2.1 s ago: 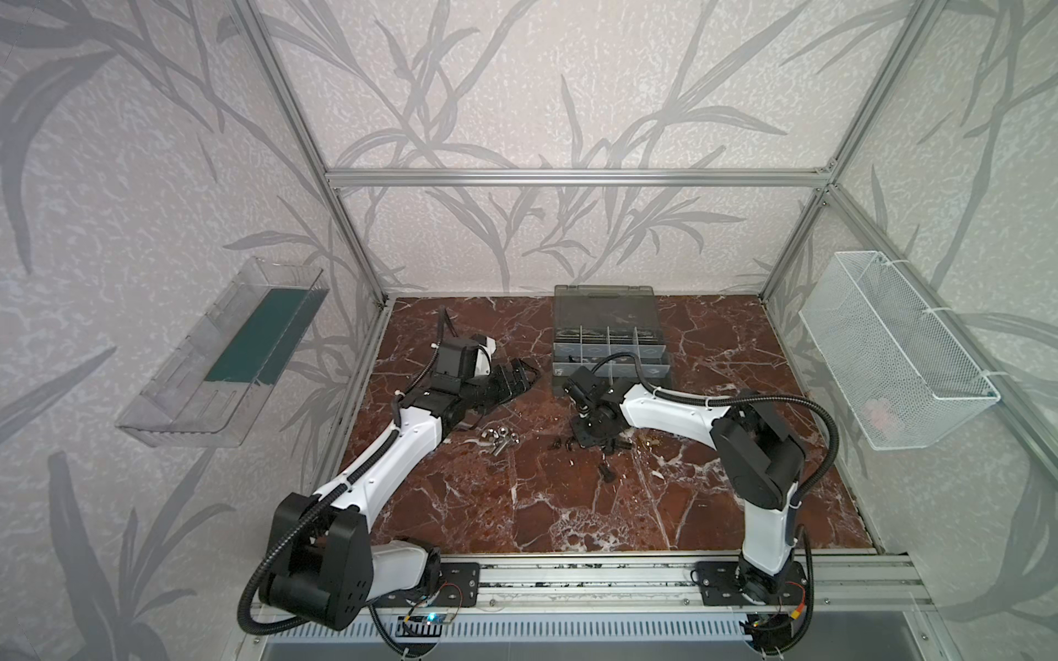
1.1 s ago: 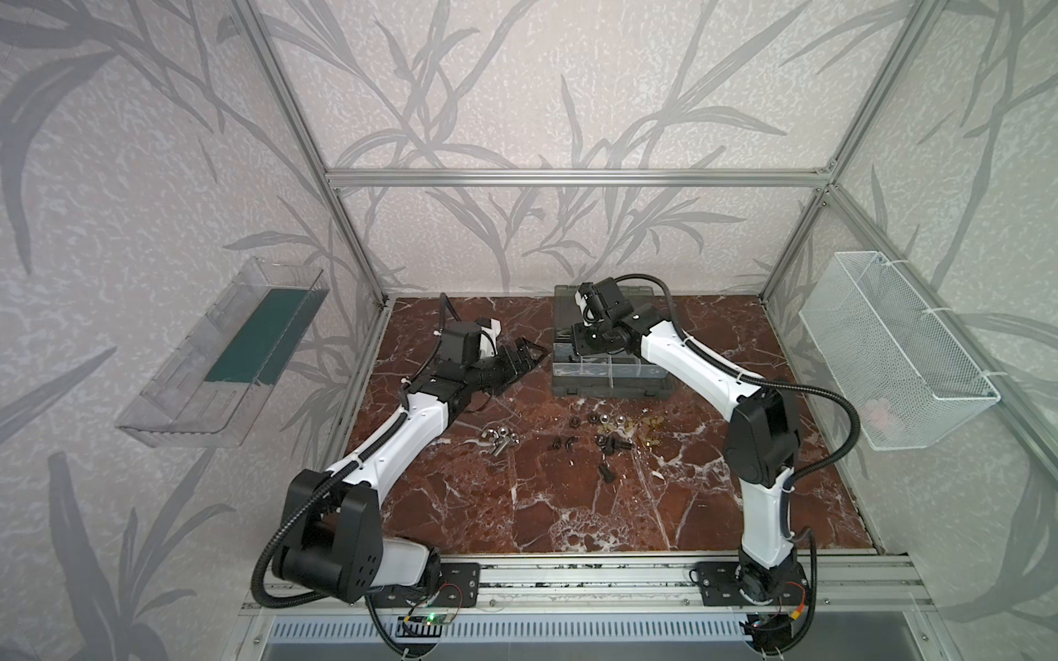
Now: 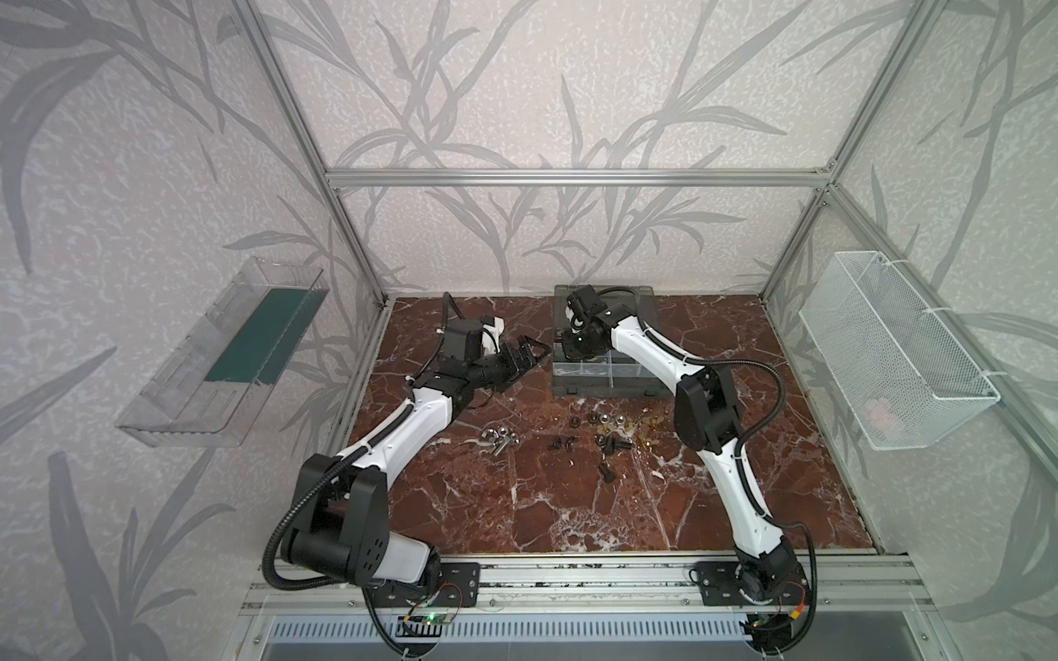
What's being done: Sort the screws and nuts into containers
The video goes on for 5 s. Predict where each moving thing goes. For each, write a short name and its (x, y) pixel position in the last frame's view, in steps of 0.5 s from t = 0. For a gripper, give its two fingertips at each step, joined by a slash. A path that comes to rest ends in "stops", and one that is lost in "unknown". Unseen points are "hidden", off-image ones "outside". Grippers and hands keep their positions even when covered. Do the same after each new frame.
left gripper: (547, 352)/(531, 339) (548, 355)/(532, 341) (553, 379)/(542, 361) (571, 416)/(566, 398) (570, 435)/(569, 421) (563, 440)/(566, 430) (559, 441)/(564, 434) (559, 441)/(564, 435) (560, 437)/(565, 432) (559, 425)/(564, 420) (560, 395)/(565, 389)
right gripper: (565, 355)/(572, 359) (564, 344)/(570, 357) (588, 356)/(594, 374) (607, 393)/(613, 412) (611, 423)/(619, 444) (608, 428)/(617, 448) (607, 428)/(615, 448) (607, 427)/(615, 448) (607, 426)/(615, 448) (607, 425)/(615, 447) (604, 418)/(612, 440)

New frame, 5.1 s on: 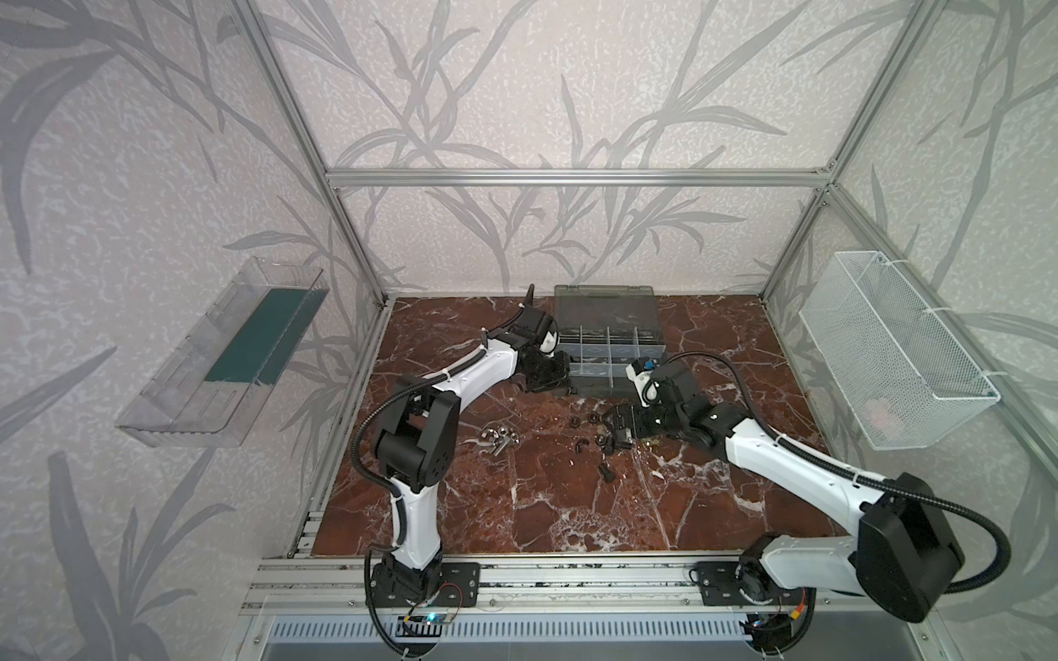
left gripper: (560, 388)/(565, 382) (560, 344)/(564, 337) (561, 346)/(566, 338) (562, 344)/(566, 334) (564, 342)/(567, 329) (553, 349)/(553, 330) (541, 386)/(540, 366) (535, 402)/(531, 382) (533, 398)/(528, 379) stops
right gripper: (603, 416)/(612, 438) (600, 394)/(608, 413) (603, 387)/(611, 407) (601, 388)/(610, 407) (600, 388)/(608, 408) (589, 405)/(596, 425) (574, 424)/(578, 444) (568, 431)/(573, 448) (569, 438)/(575, 448) stops

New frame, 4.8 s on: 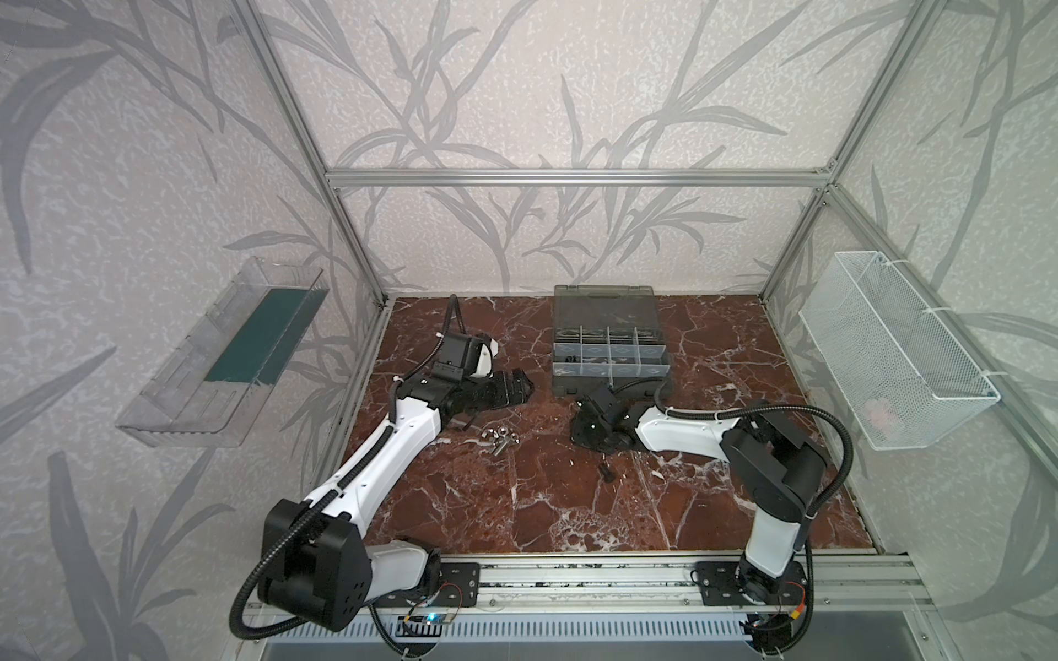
left gripper: (532, 393)/(524, 375) (531, 391)/(522, 372) (529, 390)/(519, 370) (529, 388)/(518, 369) (529, 388)/(517, 369) (529, 387)/(517, 368) (529, 387)/(517, 367) (529, 387)/(517, 367) (530, 385)/(518, 365) (533, 377)/(522, 358) (534, 365)/(525, 346)
right gripper: (574, 440)/(579, 446) (575, 440)/(580, 445) (575, 438)/(580, 443) (575, 436)/(580, 441) (575, 436)/(580, 440) (574, 436)/(579, 440) (574, 436)/(579, 440) (575, 435)/(580, 439) (580, 417)/(585, 420) (577, 381)/(582, 384) (570, 356)/(575, 359)

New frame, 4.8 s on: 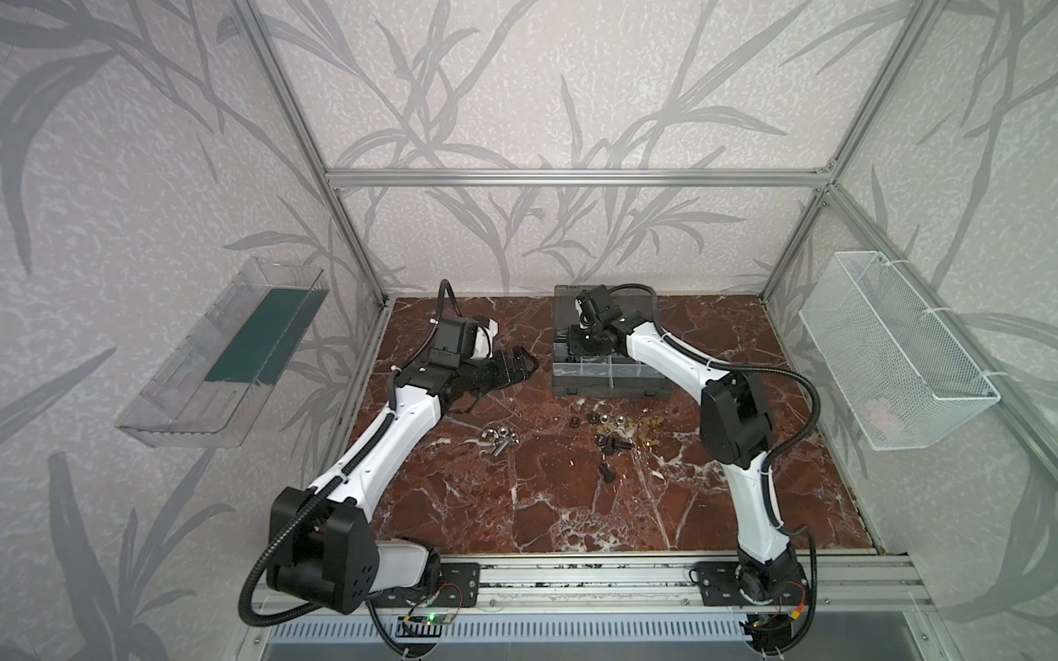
left gripper: (536, 369)/(526, 350) (532, 357)/(524, 337) (522, 359)/(516, 339) (512, 362)/(508, 340) (522, 394)/(520, 374) (532, 427)/(532, 408) (521, 445)/(525, 433) (507, 448)/(513, 443) (501, 448)/(507, 445) (502, 446)/(507, 443) (510, 430)/(515, 427)
right gripper: (572, 355)/(577, 359) (565, 357)/(570, 360) (566, 348)/(572, 357) (567, 339)/(574, 354) (577, 366)/(585, 383) (588, 392)/(596, 411) (592, 404)/(600, 424) (593, 404)/(601, 424) (594, 403)/(602, 423) (598, 400)/(605, 419) (607, 390)/(615, 410)

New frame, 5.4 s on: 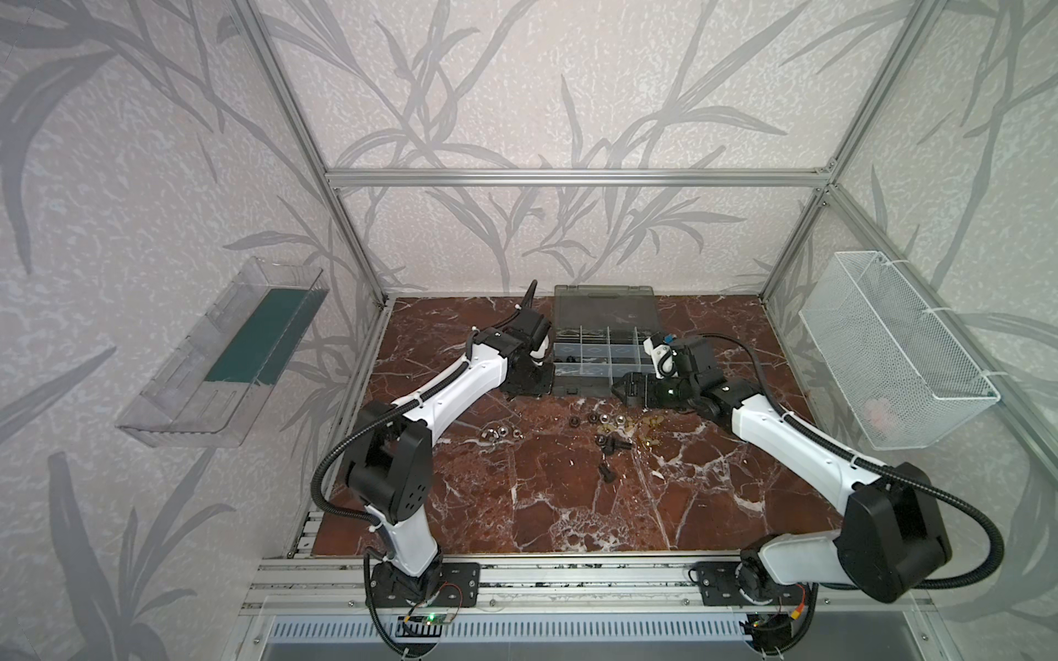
left gripper: (527, 398)/(534, 397) (561, 381)/(568, 378) (572, 382)/(579, 378) (577, 378)/(585, 371) (591, 370)/(596, 354) (587, 391)/(590, 370) (568, 414)/(564, 394) (565, 414)/(554, 395) (564, 412)/(552, 394) (564, 408)/(552, 392) (575, 389)/(564, 370)
right gripper: (613, 383)/(622, 403) (622, 380)/(630, 400) (636, 377)/(644, 397) (634, 382)/(642, 402) (632, 391)/(641, 411) (621, 419)/(630, 440) (605, 459)/(615, 477) (603, 472)/(612, 483) (603, 473)/(610, 480) (597, 457)/(604, 465) (619, 393)/(625, 399)

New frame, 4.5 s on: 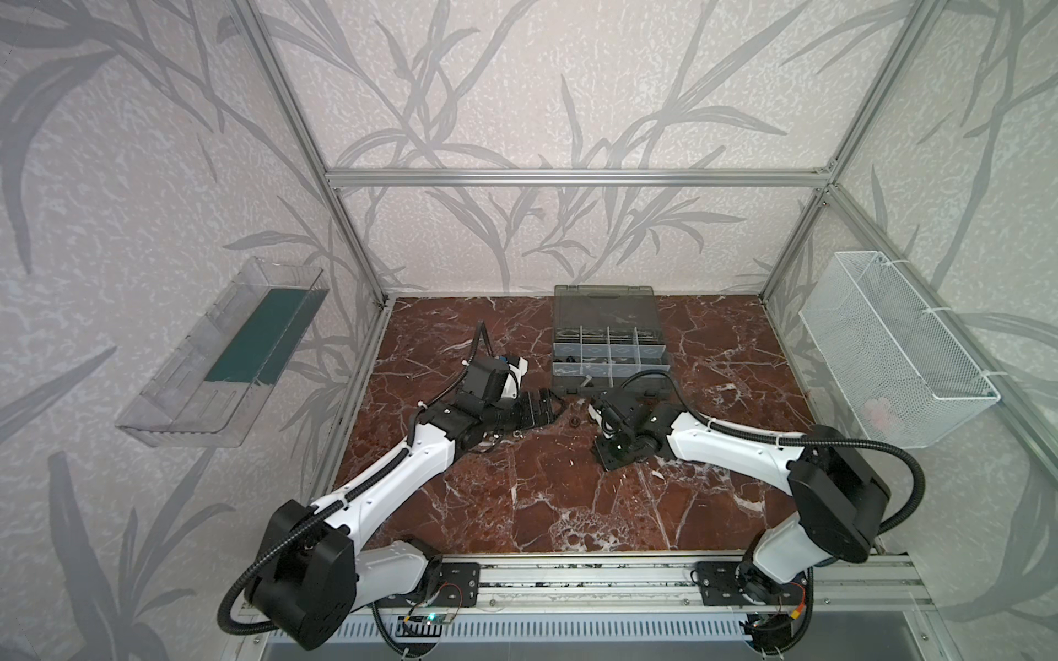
left gripper: (564, 408)/(552, 392) (575, 388)/(565, 368) (583, 381)/(574, 361) (586, 380)/(577, 360) (582, 384)/(574, 364) (564, 393)/(561, 371) (545, 407)/(543, 385) (545, 417)/(544, 397) (547, 425)/(546, 407) (545, 427)/(545, 409) (538, 430)/(541, 416)
right gripper: (597, 456)/(603, 464) (620, 389)/(627, 394) (634, 380)/(641, 384) (640, 380)/(647, 384) (638, 378)/(646, 386) (628, 357)/(636, 374) (600, 384)/(608, 404) (598, 399)/(606, 419) (597, 412)/(605, 431) stops

